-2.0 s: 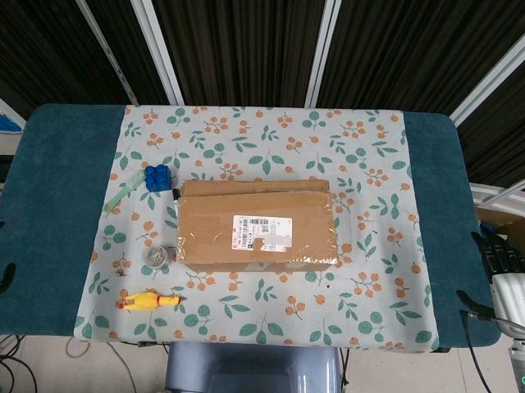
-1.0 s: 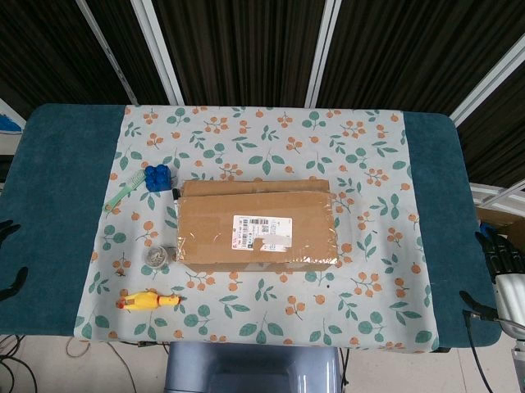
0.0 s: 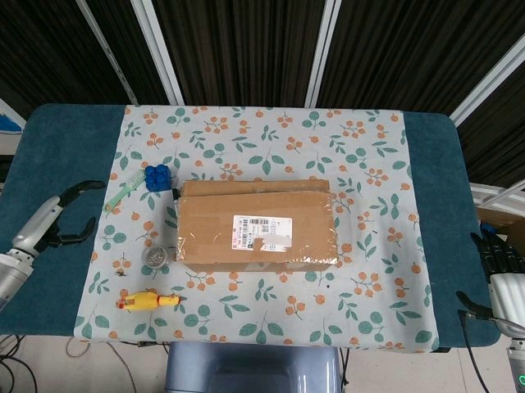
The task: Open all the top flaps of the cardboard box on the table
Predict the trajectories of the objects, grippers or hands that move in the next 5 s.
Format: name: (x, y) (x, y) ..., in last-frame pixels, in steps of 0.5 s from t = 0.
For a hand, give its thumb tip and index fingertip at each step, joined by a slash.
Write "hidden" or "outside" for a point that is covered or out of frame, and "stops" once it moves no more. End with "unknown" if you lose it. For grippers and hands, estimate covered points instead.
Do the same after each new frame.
left robot hand: (94, 219)/(105, 185) (133, 210)/(145, 182) (157, 205)/(174, 180) (166, 204)/(186, 182) (170, 205)/(191, 182) (175, 206)/(195, 184) (177, 212)/(200, 189) (174, 227)/(200, 200) (162, 260)/(195, 237) (151, 283)/(184, 255) (125, 277)/(150, 246)
right robot hand: (458, 292)/(472, 233) (459, 292)/(473, 233) (461, 292)/(476, 233) (463, 291)/(479, 233) (463, 291)/(479, 233) (463, 291)/(479, 233) (462, 291)/(479, 233) (462, 290)/(479, 233) (464, 290)/(482, 232) (466, 289)/(485, 232) (461, 288)/(480, 230)

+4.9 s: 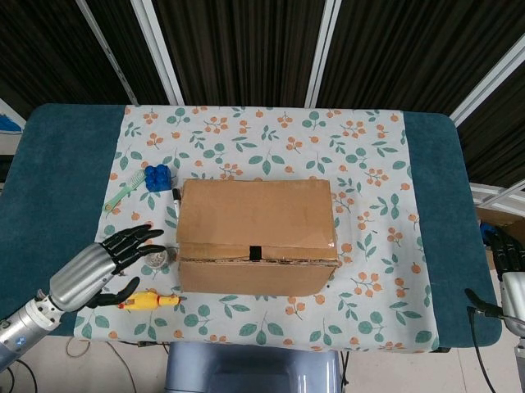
left robot hand: (138, 278)/(165, 248) (75, 271)/(89, 237) (63, 268)/(71, 234) (56, 265)/(61, 230) (53, 263)/(57, 228) (50, 262)/(53, 226) (48, 261)/(49, 226) (47, 260)/(48, 225) (45, 260)/(46, 225) (42, 259)/(42, 224) (36, 257)/(35, 221)
right robot hand: (466, 289)/(486, 232) (443, 284)/(455, 222) (390, 266)/(386, 205) (357, 254)/(352, 194) (343, 238)/(342, 180) (335, 230)/(338, 170) (330, 225)/(333, 165) (339, 219)/(341, 161) (332, 225)/(333, 167) (331, 218)/(332, 154) (329, 206)/(329, 140)

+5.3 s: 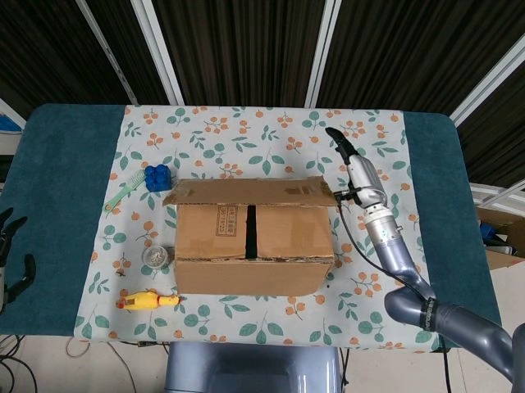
brown cardboard box: (253, 235) (251, 229) (250, 221) (249, 212) (251, 223) (252, 233) stops
left robot hand: (30, 255)/(26, 218) (24, 252)/(21, 215) (23, 251)/(19, 214) (21, 250)/(17, 214) (27, 250)/(25, 214) (44, 244)/(47, 209) (60, 239)/(68, 205) (65, 238)/(74, 205) (66, 235)/(72, 202) (61, 234)/(66, 200) (58, 233)/(62, 200)
right robot hand: (328, 195)/(326, 129) (312, 175)/(325, 113) (306, 159)/(332, 104) (311, 158)/(336, 102) (331, 159)/(355, 103) (363, 172)/(381, 113) (366, 196)/(361, 139) (318, 219)/(285, 181) (281, 225)/(248, 204) (267, 227)/(239, 214) (263, 229)/(237, 217)

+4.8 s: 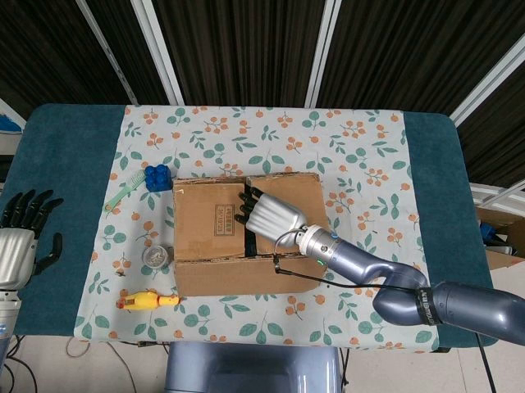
brown cardboard box: (252, 233) (252, 233) (252, 233) (252, 233) (253, 233) (257, 230) (257, 230) (257, 230) (257, 230) (258, 229) (262, 228)
left robot hand: (58, 233)/(62, 200) (57, 233)/(62, 200) (56, 233)/(60, 200) (56, 233)/(59, 200) (56, 234)/(59, 200) (58, 234)/(61, 200) (62, 236)/(66, 201) (66, 236)/(69, 202) (67, 236)/(71, 202) stops
right robot hand: (262, 229)/(235, 217) (264, 229)/(239, 217) (264, 230)/(240, 218) (263, 231)/(240, 221) (265, 233)/(243, 223) (271, 228)/(250, 219) (277, 223)/(258, 213) (290, 212)/(270, 197) (308, 204)/(288, 186) (321, 194)/(299, 174) (356, 174)/(336, 153)

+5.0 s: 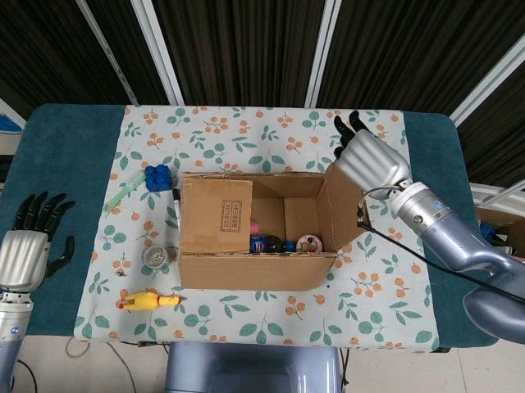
left robot hand: (71, 237)/(75, 203) (72, 237)/(76, 203) (86, 228)/(94, 195) (117, 211)/(132, 180) (146, 202)/(166, 173) (178, 208)/(202, 183) (216, 216)/(243, 198) (239, 219)/(263, 208) (252, 225)/(273, 218) (255, 231)/(276, 224) (254, 227)/(275, 220)
right robot hand: (356, 174)/(336, 153) (385, 169)/(367, 149) (393, 157)/(375, 135) (420, 165)/(410, 138) (479, 228)/(489, 189) (482, 272)/(492, 230) (466, 280)/(470, 238) (470, 278)/(475, 236) (472, 278)/(477, 236) (474, 277)/(480, 234) (476, 275)/(484, 233)

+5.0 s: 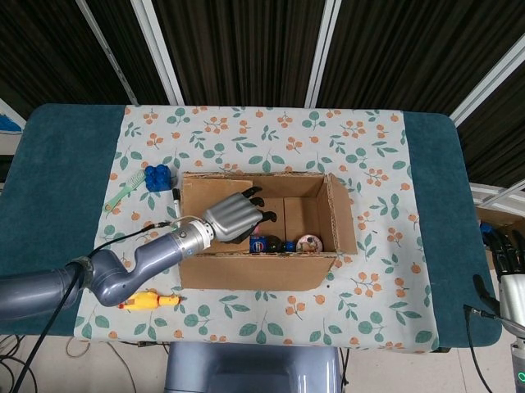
brown cardboard box: (262, 229) (258, 229) (255, 229) (251, 229) (248, 229) (246, 229) (242, 228) (236, 228) (234, 229) (240, 229) (240, 229)
left robot hand: (254, 227)/(275, 219) (250, 224)/(270, 217) (246, 219)/(267, 210) (232, 214)/(254, 204) (211, 211)/(234, 200) (186, 207)/(208, 196) (157, 203)/(177, 194) (115, 205)/(136, 193) (86, 215)/(107, 199) (55, 232)/(75, 207) (30, 254)/(43, 224)
right robot hand: (476, 275)/(484, 233) (480, 274)/(490, 232) (481, 273)/(493, 230) (482, 272)/(493, 229) (482, 272)/(493, 229) (482, 272)/(494, 229) (483, 272)/(495, 229) (483, 271)/(495, 228) (483, 271)/(495, 228) (477, 274)/(489, 230) (466, 280)/(472, 235)

